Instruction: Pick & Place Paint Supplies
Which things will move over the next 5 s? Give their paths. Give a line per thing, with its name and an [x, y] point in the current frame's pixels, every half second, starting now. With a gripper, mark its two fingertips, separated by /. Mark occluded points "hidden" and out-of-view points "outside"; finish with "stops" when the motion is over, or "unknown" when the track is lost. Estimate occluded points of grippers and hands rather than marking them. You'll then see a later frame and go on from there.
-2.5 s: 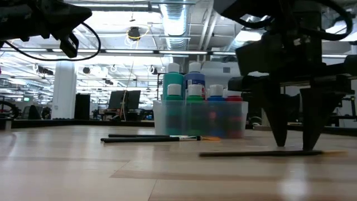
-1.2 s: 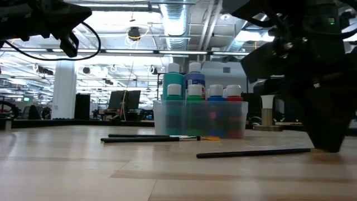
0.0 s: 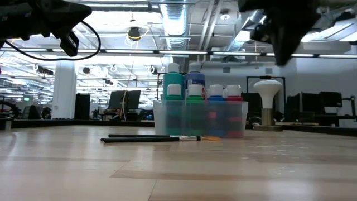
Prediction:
thin black paintbrush with tan bristles: [237, 61] [208, 45] [212, 64] [202, 69] [197, 71] hidden hidden hidden hidden hidden hidden
robot's right gripper: [281, 70]/[281, 70] [244, 48]/[244, 48] [231, 58]/[231, 58] [214, 55]/[214, 55] [210, 63]/[210, 63] [207, 64]/[205, 63] [197, 43]/[195, 39] outside/[239, 6] [247, 77]/[245, 85] [217, 121]/[221, 122] [210, 118]/[215, 119]

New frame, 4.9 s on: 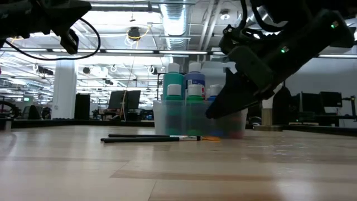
paintbrush with orange fan bristles: [161, 139] [161, 139] [161, 139] [161, 139] [161, 139] [160, 139] [152, 137] [138, 132] [142, 119] [174, 92] [180, 49]
black round brush with silver ferrule: [152, 140] [152, 140] [152, 140] [152, 140] [152, 140] [152, 140] [148, 141] [136, 143] [116, 149] [84, 159] [52, 175]
robot's right gripper: [210, 117]/[214, 118] [210, 120]/[215, 120] [206, 136]/[212, 134] [210, 120]/[215, 120] [219, 139]/[227, 138] [213, 142]/[220, 141] [221, 152]/[222, 152] [212, 142]/[212, 142] [205, 121]/[205, 121] [223, 60]/[223, 60] [210, 14]/[210, 14]

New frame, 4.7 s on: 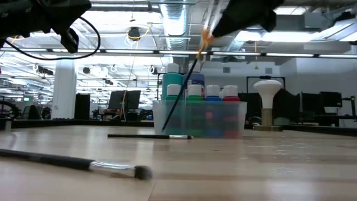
paintbrush with orange fan bristles: [186, 82] [175, 28] [189, 37] [188, 62] hidden hidden hidden hidden hidden hidden hidden
black round brush with silver ferrule: [71, 163] [39, 183] [31, 185] [25, 189] [22, 190] stops
clear plastic bin of paint bottles: [199, 116] [199, 116] [199, 116] [199, 116] [199, 116] [199, 116] [199, 116] [198, 116] [194, 116] [187, 116] [182, 116]
robot's right gripper: [218, 38]/[218, 38] outside [202, 15]/[202, 15] [203, 39]/[203, 39] [195, 60]/[195, 60] [185, 45]/[190, 48] outside/[204, 12] [209, 94]/[214, 102] [184, 120]/[192, 123] [187, 132]/[195, 133] [188, 145]/[196, 145]

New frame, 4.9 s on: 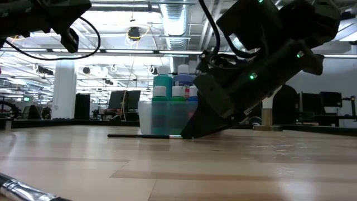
black brush with silver ferrule: [150, 136] [153, 134] [167, 94] [184, 44] [193, 46] [194, 68] [196, 59] [196, 56] [190, 63] [190, 69] [188, 73]
robot's right gripper: [187, 143]/[195, 143] [197, 151]/[197, 151] [184, 79]/[184, 79] [202, 12]/[202, 12] [214, 35]/[214, 35] [211, 62]/[211, 62] [211, 52]/[211, 52] [216, 40]/[216, 40] [203, 52]/[203, 52] [200, 57]/[200, 57] [199, 62]/[199, 62]

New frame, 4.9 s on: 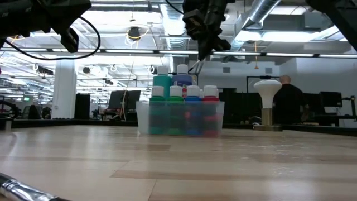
black brush with silver ferrule: [188, 72] [188, 77] [188, 77] [189, 78] [188, 79] hidden hidden hidden hidden hidden hidden
robot's right gripper: [199, 61]/[199, 61] [199, 66]/[199, 66] [200, 67]/[200, 67] [200, 66]/[200, 66] [199, 70]/[199, 70] [194, 69]/[196, 70] [200, 20]/[203, 25] outside [170, 18]/[186, 53] [109, 166]/[149, 162] outside/[147, 191]

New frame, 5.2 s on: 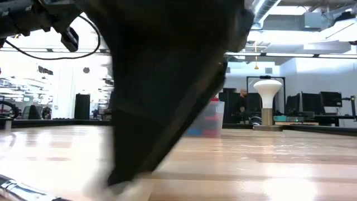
black round brush with silver ferrule: [22, 190] [22, 190] [22, 190] [30, 189] [62, 185] [81, 184] [80, 183] [80, 183] [81, 181] [85, 155] [128, 58]
robot's right gripper: [132, 194]/[154, 178] [73, 65]/[122, 96] outside outside [170, 183]/[170, 183] [186, 98]/[186, 98] [153, 90]/[128, 91] [164, 152]/[132, 138] outside/[178, 194] [173, 169]/[173, 169] [181, 61]/[181, 61]

